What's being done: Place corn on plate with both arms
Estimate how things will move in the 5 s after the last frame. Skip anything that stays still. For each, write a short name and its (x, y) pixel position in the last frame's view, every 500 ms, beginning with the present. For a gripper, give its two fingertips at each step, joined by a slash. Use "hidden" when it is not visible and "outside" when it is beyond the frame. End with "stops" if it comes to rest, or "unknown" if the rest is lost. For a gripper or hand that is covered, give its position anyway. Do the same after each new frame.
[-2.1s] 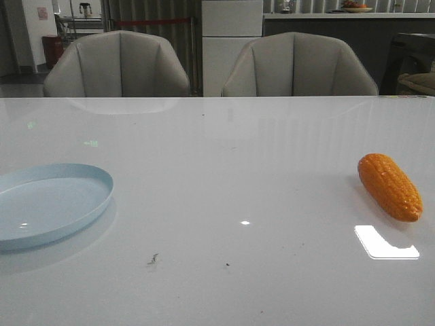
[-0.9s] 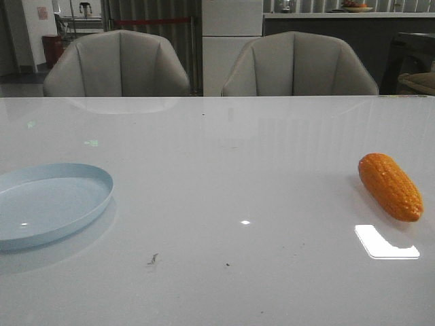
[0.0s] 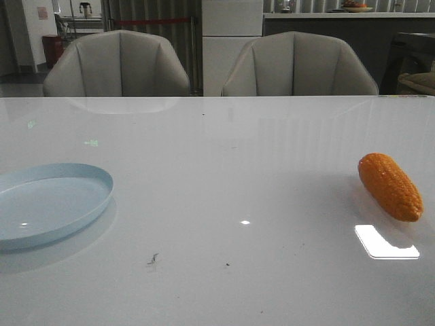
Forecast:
light blue plate: (35, 206) (35, 206) (35, 206) (35, 206) (35, 206) (35, 206) (35, 206) (35, 205) (51, 172) (98, 135) (193, 176)
robot's left gripper: outside outside outside outside outside outside outside outside outside (31, 131)/(40, 129) (141, 165)/(149, 164)
robot's right gripper: outside outside (433, 28)/outside (430, 37)/outside stops

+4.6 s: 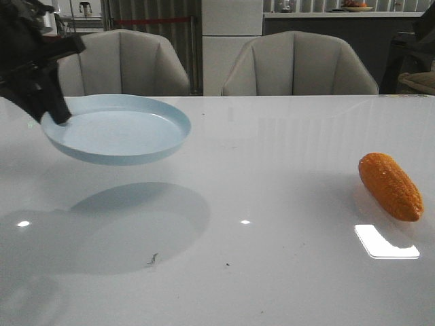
light blue plate: (116, 129) (212, 188) (213, 203) stops
orange corn cob: (390, 187) (390, 187) (390, 187) (390, 187) (390, 187) (390, 187) (390, 187) (390, 187) (390, 187) (386, 185) (400, 185)
robot's left gripper: (56, 132)/(64, 130) (150, 181)/(158, 180) (150, 183)/(167, 181) (133, 149)/(158, 149) outside outside outside outside stops
robot's right gripper: (430, 40)/outside (430, 40)/outside (428, 51)/outside (429, 47)/outside (429, 47)/outside (429, 47)/outside (416, 34)/outside (371, 85)/(411, 93) (376, 156)/(416, 160) (371, 171)/(411, 175) (368, 189)/(408, 193)

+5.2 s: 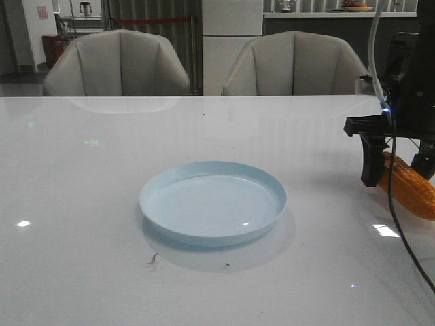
orange corn cob: (406, 186) (388, 156) (295, 91) (224, 135) (228, 174) (223, 191) stops
robot's right gripper: (369, 189)/(407, 193) (359, 160)/(394, 163) (245, 89)/(276, 90) (184, 154)/(217, 150) (190, 197)/(222, 190) (185, 198)/(226, 190) (205, 81)/(248, 75) outside outside outside outside

